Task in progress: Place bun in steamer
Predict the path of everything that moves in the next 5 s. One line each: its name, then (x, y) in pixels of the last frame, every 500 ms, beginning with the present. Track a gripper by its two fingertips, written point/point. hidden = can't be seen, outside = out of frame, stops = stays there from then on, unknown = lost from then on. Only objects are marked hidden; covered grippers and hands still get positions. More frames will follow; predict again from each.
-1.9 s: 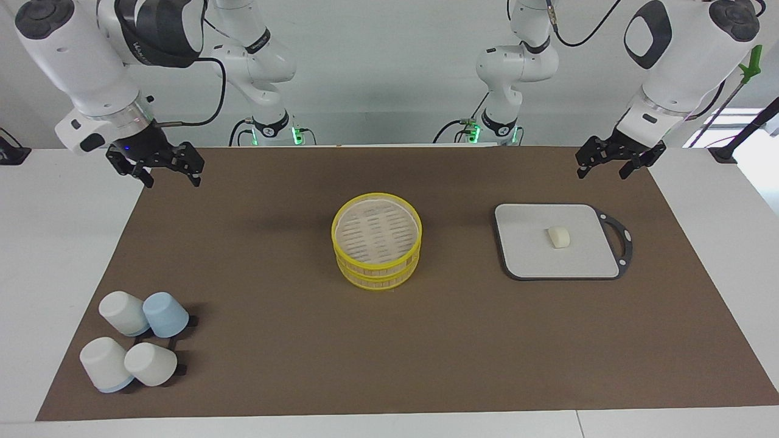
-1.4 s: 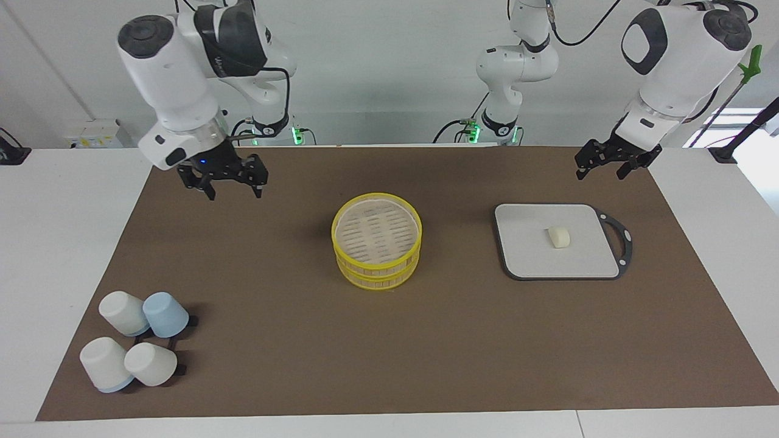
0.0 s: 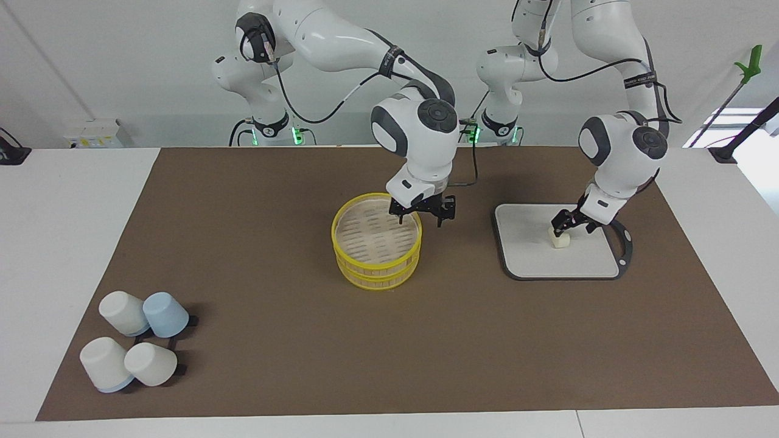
yellow-rimmed steamer lid: (377, 235) (377, 235) (377, 235) (354, 230) (272, 238) (175, 266) (164, 271) (164, 269) (164, 269) (195, 261) (308, 236)
small white bun: (559, 237) (559, 237) (560, 238) (561, 237) (533, 236) (432, 241) (389, 247) (384, 248) stops
robot's left gripper: (558, 236)/(588, 232) (547, 241)/(575, 237) (548, 241)/(565, 238) (558, 237)/(569, 235) (526, 238)/(538, 234) (416, 245)/(429, 239) (376, 253)/(389, 247) (372, 252)/(386, 246) (371, 248)/(399, 233) (445, 251)/(472, 231) (558, 223)/(588, 209)
robot's right gripper: (402, 222)/(436, 226) (404, 225)/(435, 227) (413, 229)/(426, 230) (408, 225)/(411, 226) (323, 230)/(327, 230) (226, 254)/(230, 254) (218, 257)/(223, 257) (219, 256)/(223, 256) (219, 256)/(224, 256) (242, 253)/(246, 253) (359, 237)/(363, 238)

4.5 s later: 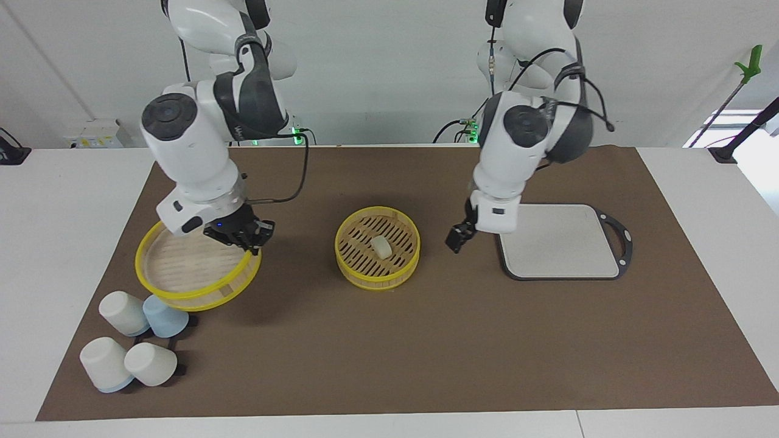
yellow-rimmed steamer lid: (198, 260) (315, 235) (364, 240) (371, 242) (374, 240) (375, 238) stops
robot's left gripper: (455, 250)/(481, 230) (561, 221)/(591, 207) (581, 189)/(615, 182) (578, 170)/(613, 166) (578, 174)/(613, 171) stops
robot's right gripper: (249, 252)/(253, 252) (365, 237)/(368, 238) (407, 251)/(410, 252) (412, 253)/(415, 254) (418, 248)/(422, 249) (416, 248)/(419, 249) (416, 248)/(420, 249) (417, 246)/(420, 247) (418, 244)/(421, 245) (417, 243)/(422, 245) (389, 227)/(421, 231)

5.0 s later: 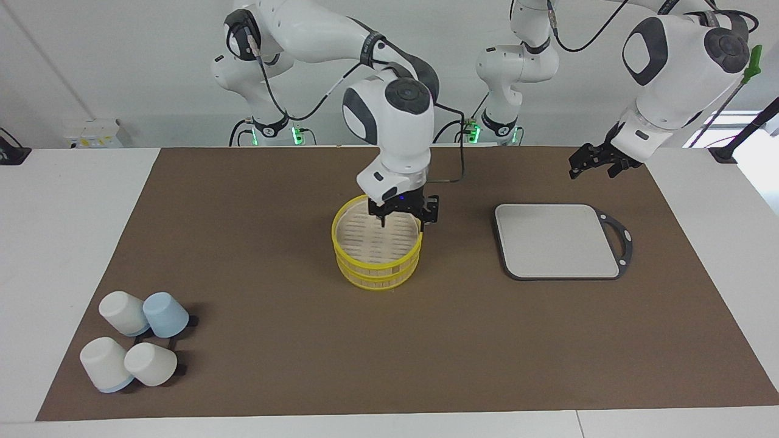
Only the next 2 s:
robot's right gripper: (387, 226)/(420, 231) (256, 222)/(303, 214) (173, 197)/(221, 192) (153, 189)/(199, 188) (155, 188)/(198, 189)

